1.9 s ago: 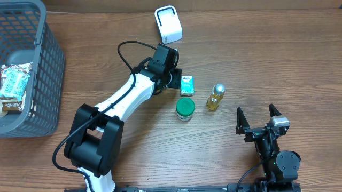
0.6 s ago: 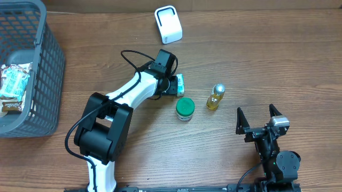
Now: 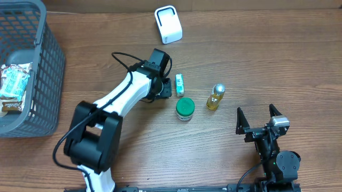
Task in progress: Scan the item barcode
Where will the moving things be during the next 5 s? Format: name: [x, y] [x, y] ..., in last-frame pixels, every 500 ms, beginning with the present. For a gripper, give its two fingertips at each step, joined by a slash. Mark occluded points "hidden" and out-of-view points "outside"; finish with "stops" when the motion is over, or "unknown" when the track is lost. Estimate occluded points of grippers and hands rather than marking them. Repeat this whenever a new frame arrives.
jar with green lid: [185, 109] [189, 109] [194, 107] [196, 105] stops
robot's left gripper: [160, 96]/[165, 96] [169, 118]/[169, 118] [184, 108]/[184, 108] [182, 115]/[182, 115] [189, 118]/[189, 118] [186, 113]/[186, 113] [123, 58]/[143, 57] outside/[16, 37] outside/[8, 64] outside/[12, 77] [1, 92]/[29, 84]

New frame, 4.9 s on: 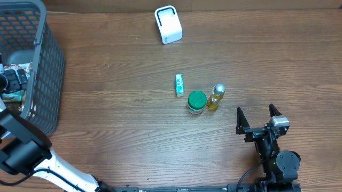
teal flat packet: [14, 85] [15, 83] [15, 83] [16, 83] [17, 82] [17, 81] [17, 73] [26, 45] [42, 24] [78, 51] [105, 81]
cream and brown snack pouch: [15, 90] [15, 90] [15, 90] [15, 89] [16, 89] [17, 88] [18, 85] [33, 73] [55, 65] [85, 85] [105, 102]
robot's left gripper: outside/[27, 83] [4, 93]/[32, 86] [0, 94]/[29, 88] outside/[27, 84] [2, 85]/[30, 80] [13, 90]/[31, 88] [18, 87]/[28, 85] outside [25, 32]/[40, 32] [93, 74]/[102, 74] [112, 101]/[119, 103]

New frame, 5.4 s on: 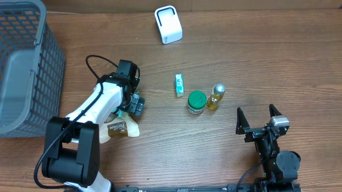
teal flat packet: [127, 105] [132, 105] [133, 105] [133, 104] [151, 106] [151, 106] [151, 106] [150, 105] [150, 105] [144, 101] [136, 95]
cream and brown snack pouch: [121, 116] [125, 115] [125, 115] [125, 115] [144, 118] [144, 118] [144, 118] [143, 117] [141, 116] [134, 112] [125, 106]
robot's left gripper: [113, 102]/[136, 109] [127, 96]/[151, 101] [118, 97]/[130, 96] [118, 106]/[124, 105] [141, 102]/[147, 102] [121, 114]/[136, 112] [124, 113]/[134, 110] [127, 114]/[133, 111] [130, 111]/[131, 111] [130, 106]/[130, 106] [112, 93]/[113, 92]

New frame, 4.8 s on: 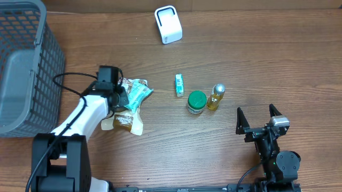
robot's left gripper: [116, 99]/[117, 99] [103, 80]/[114, 77] [87, 70]/[115, 64] stops
robot's right gripper: [241, 109]/[269, 105] [241, 109]/[269, 105] [241, 109]/[269, 105] [242, 108]/[270, 104] [233, 112]/[262, 101] [237, 115]/[269, 100] [252, 120]/[291, 101] [252, 87]/[288, 71] [243, 66]/[273, 58] [225, 66]/[248, 59] [223, 66]/[245, 59]

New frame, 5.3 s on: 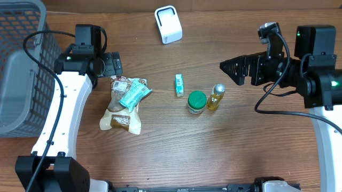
robot's right gripper: [223, 66]/[245, 59] [222, 67]/[244, 61] [224, 70]/[243, 71] [217, 76]/[243, 81] [214, 80]/[238, 85] [210, 82]/[232, 88] [209, 86]/[229, 90] [209, 88]/[229, 92] [211, 88]/[227, 92] stops

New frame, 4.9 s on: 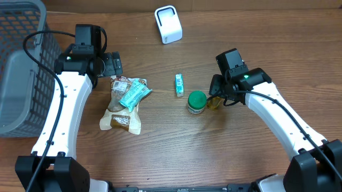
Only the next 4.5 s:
yellow bottle with silver cap: [215, 98] [215, 98] [215, 98] [216, 98] [216, 98] [216, 98] [217, 97] [217, 96] [212, 93] [202, 89]
robot's right gripper: [213, 88]/[226, 91] [213, 88]/[226, 91] [213, 87]/[226, 89] [213, 87]/[226, 89] [214, 87]/[225, 88] [211, 86]/[226, 84] [211, 89]/[227, 88] [216, 92]/[224, 92] [218, 70]/[226, 71] [205, 76]/[210, 78]

